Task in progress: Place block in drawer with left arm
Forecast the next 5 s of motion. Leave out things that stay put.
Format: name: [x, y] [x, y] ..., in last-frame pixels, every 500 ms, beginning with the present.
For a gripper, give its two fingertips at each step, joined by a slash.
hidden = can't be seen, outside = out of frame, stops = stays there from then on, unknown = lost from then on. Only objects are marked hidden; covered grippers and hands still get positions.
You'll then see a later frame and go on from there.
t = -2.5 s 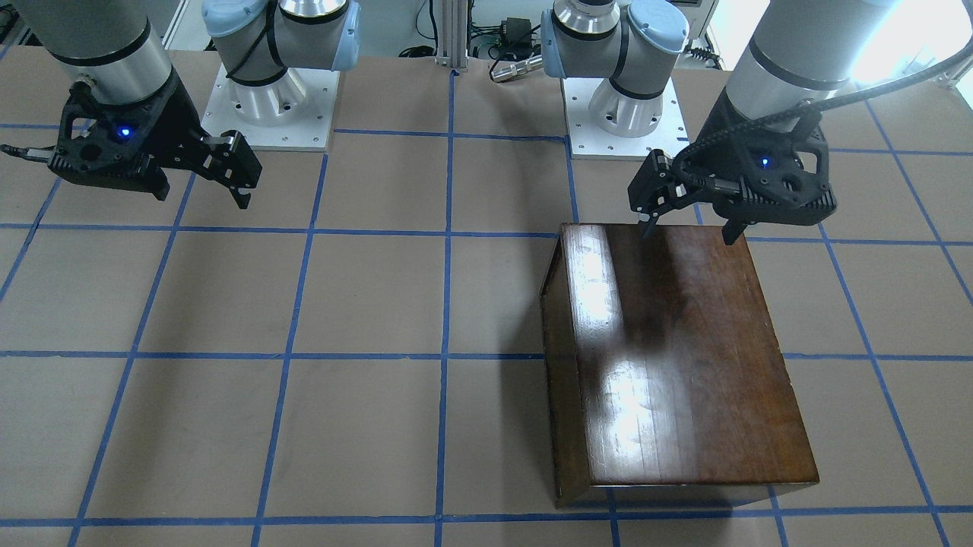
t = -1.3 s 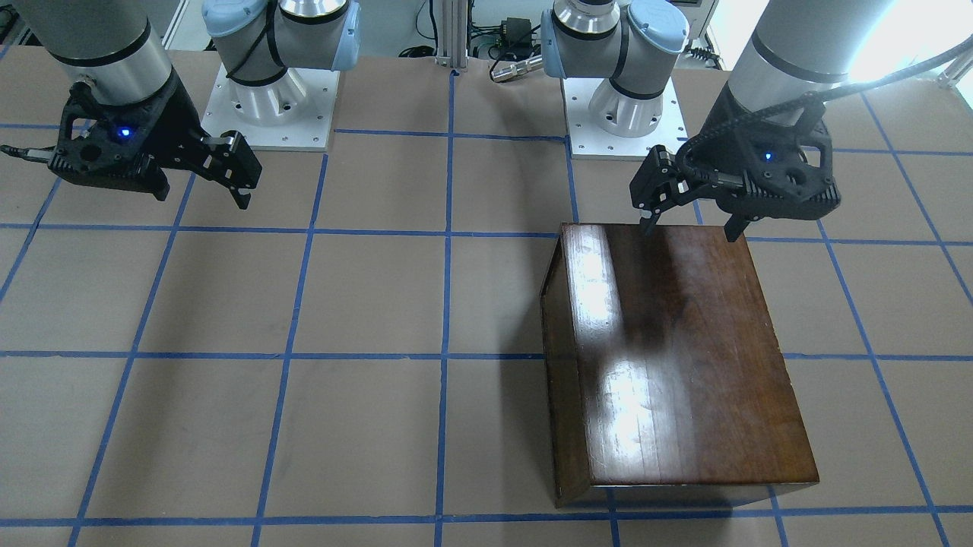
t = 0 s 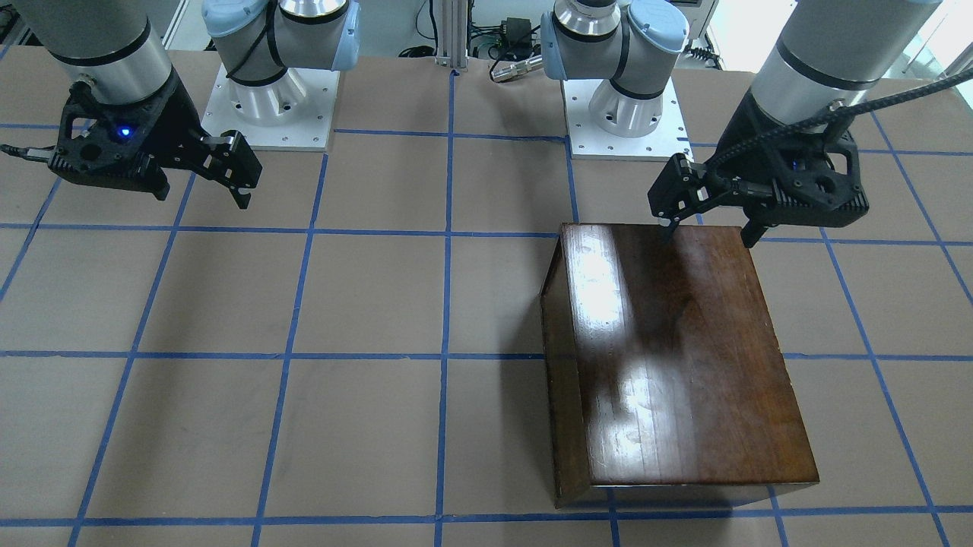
robot's left gripper: [739, 243]/[662, 239] [787, 271]/[715, 272] [867, 313]/[798, 313] [923, 346]/[855, 340] [889, 367]/[828, 355] [847, 372]/[794, 359] [822, 370]/[774, 356] [815, 367]/[768, 355] [818, 370]/[771, 357] [827, 369]/[780, 357] [838, 368]/[792, 357]

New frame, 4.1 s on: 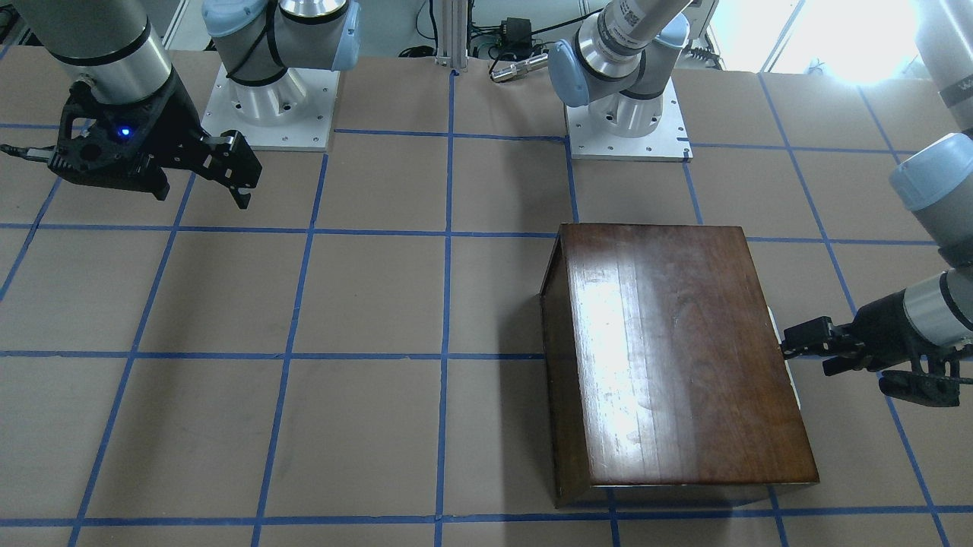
wooden drawer: [683, 360] [691, 360] [700, 360] [709, 360] [719, 360] [728, 360] [738, 360] [749, 359] [758, 359] [763, 360] [769, 360]
robot's left gripper: [819, 370]/[772, 357] [830, 368]/[783, 357] [840, 368]/[793, 357] [847, 365]/[800, 356] [858, 363]/[810, 354] [869, 363]/[819, 356] [876, 363]/[825, 355] [889, 357]/[839, 351] [898, 353]/[847, 348] [908, 352]/[854, 348] [912, 352]/[858, 347]

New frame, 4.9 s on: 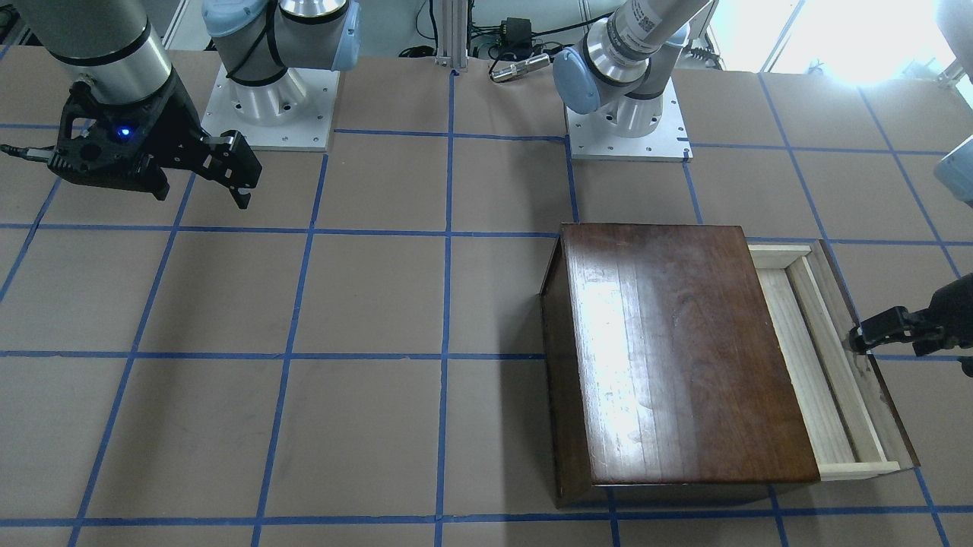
robot's left gripper: [912, 352]/[857, 347] [916, 351]/[861, 347] [924, 348]/[869, 345] [934, 344]/[879, 342] [956, 344]/[899, 343] outside/[942, 370] outside outside outside outside outside

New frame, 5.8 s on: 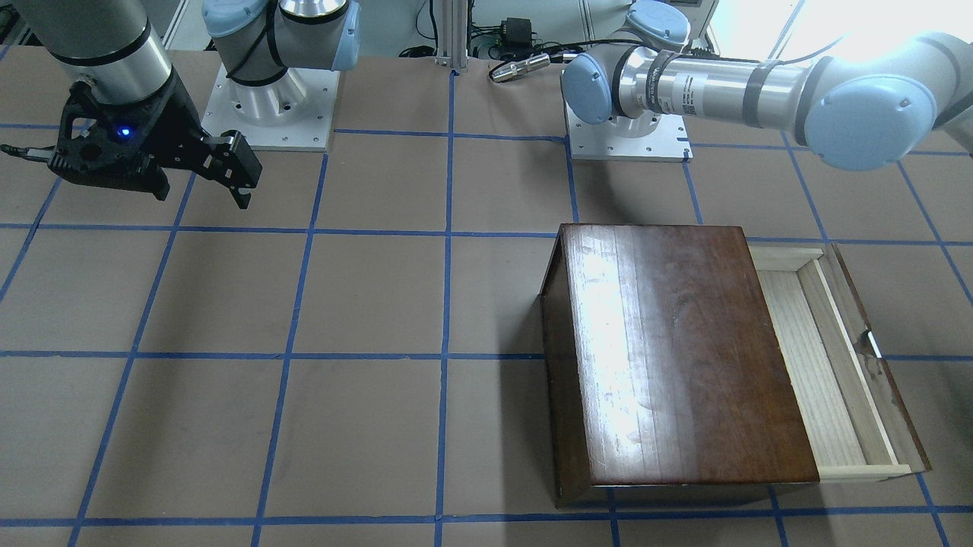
yellow block: hidden hidden hidden hidden hidden [971, 337] [935, 333] [883, 331] [851, 345] [819, 358] [812, 359]
robot's left gripper: outside outside outside outside outside outside [964, 329]/[928, 326] [897, 332]/[862, 333] [856, 352]/[822, 355] [835, 358]/[803, 359] [824, 359]/[792, 360]

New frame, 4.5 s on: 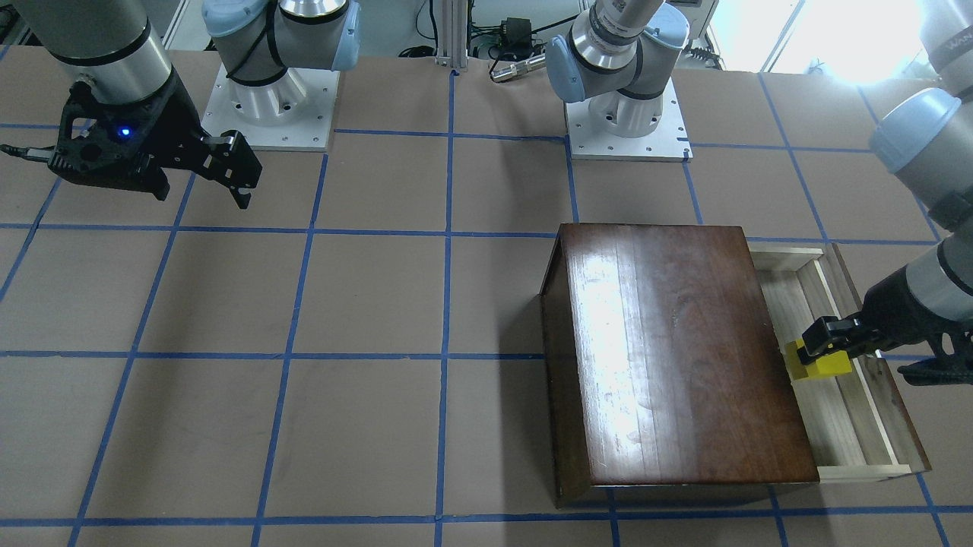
robot's left gripper: [834, 358]/[802, 359] [824, 359]/[792, 360] [828, 358]/[790, 360] [850, 356]/[794, 358] [873, 342]/[814, 344] [881, 293]/[818, 296] [853, 235]/[785, 236] [814, 224]/[740, 223] [741, 223]/[666, 220] [725, 222]/[651, 219] [727, 221]/[653, 217]

